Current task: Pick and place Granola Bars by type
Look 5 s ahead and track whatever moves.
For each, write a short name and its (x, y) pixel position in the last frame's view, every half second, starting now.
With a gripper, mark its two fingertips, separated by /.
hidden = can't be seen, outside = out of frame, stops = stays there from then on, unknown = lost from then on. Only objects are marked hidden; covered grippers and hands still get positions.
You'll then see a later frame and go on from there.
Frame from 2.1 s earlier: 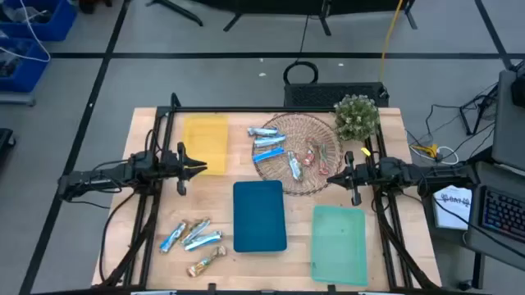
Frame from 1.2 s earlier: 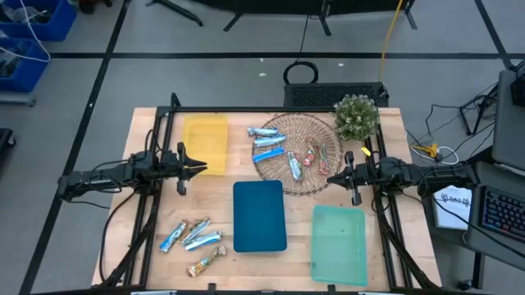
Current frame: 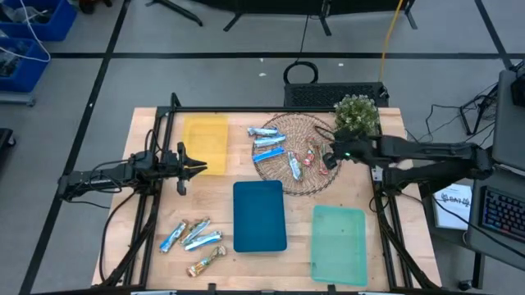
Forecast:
robot's right gripper: (332, 143)/(332, 143) (330, 150)/(330, 150) (327, 154)/(327, 154) (324, 156)/(324, 156) (325, 159)/(325, 159) (322, 162)/(326, 160) (318, 162)/(324, 158) (317, 161)/(322, 158) (315, 163)/(320, 160) (317, 161)/(317, 161) (316, 158)/(316, 158)

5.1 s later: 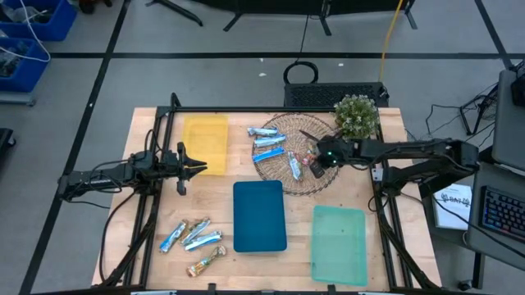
red granola bar: (315, 156) (319, 157) (329, 160) (333, 174) (342, 198) (337, 208) (334, 222) (333, 230) stops
robot's right gripper: (316, 157)/(316, 157) (318, 154)/(318, 154) (329, 158)/(329, 158) (330, 173)/(330, 173) (340, 196)/(340, 196) (335, 207)/(335, 207) (334, 221)/(334, 221) (334, 231)/(334, 231) (336, 231)/(336, 231) (335, 227)/(335, 227) (333, 229)/(334, 226)

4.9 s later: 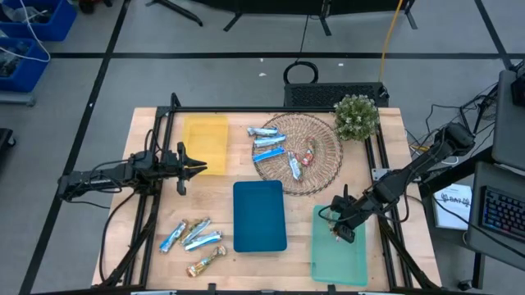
robot's right gripper: (334, 229)/(334, 227) (333, 230)/(334, 225) (331, 227)/(331, 221) (324, 185)/(325, 179) (318, 162)/(320, 156) (318, 143)/(321, 138) (318, 144)/(320, 139) (320, 150)/(321, 145) (327, 150)/(328, 144) (329, 147)/(330, 142) (326, 153)/(327, 150)

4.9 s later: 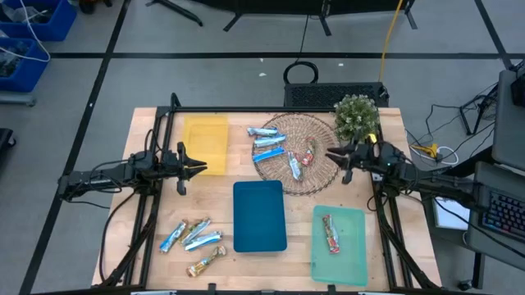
robot's right gripper: (326, 153)/(327, 149) (315, 149)/(316, 145) (311, 146)/(315, 142) (313, 149)/(317, 146) (310, 152)/(314, 149) (305, 151)/(309, 148) (308, 152)/(312, 149) (310, 150)/(311, 149) (311, 148)/(311, 148) (309, 144)/(309, 144) (307, 147)/(313, 141)

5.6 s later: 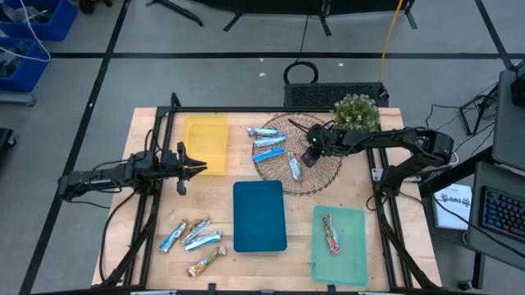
red granola bar: hidden hidden hidden hidden (303, 177) (312, 210) (324, 229) (334, 227) (339, 222) (337, 228) (337, 232)
robot's right gripper: (308, 148)/(313, 144) (310, 148)/(311, 147) (309, 147)/(309, 147) (305, 152)/(305, 152) (306, 178)/(306, 178) (314, 208)/(314, 208) (327, 230)/(327, 230) (338, 225)/(338, 225) (344, 221)/(344, 221) (342, 229)/(342, 229) (338, 237)/(338, 237)

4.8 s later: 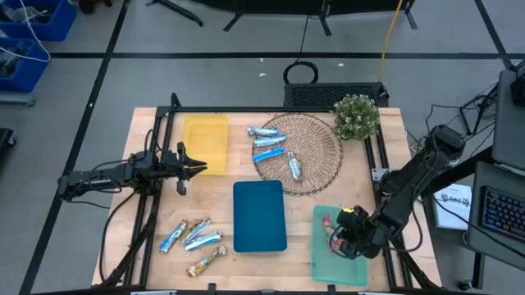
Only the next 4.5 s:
robot's right gripper: (338, 236)/(338, 236) (337, 236)/(337, 236) (347, 233)/(347, 233) (349, 231)/(349, 231) (349, 231)/(349, 231) (348, 233)/(349, 231) (345, 233)/(350, 229) (336, 233)/(340, 229) (323, 226)/(326, 220) (305, 213)/(306, 206)

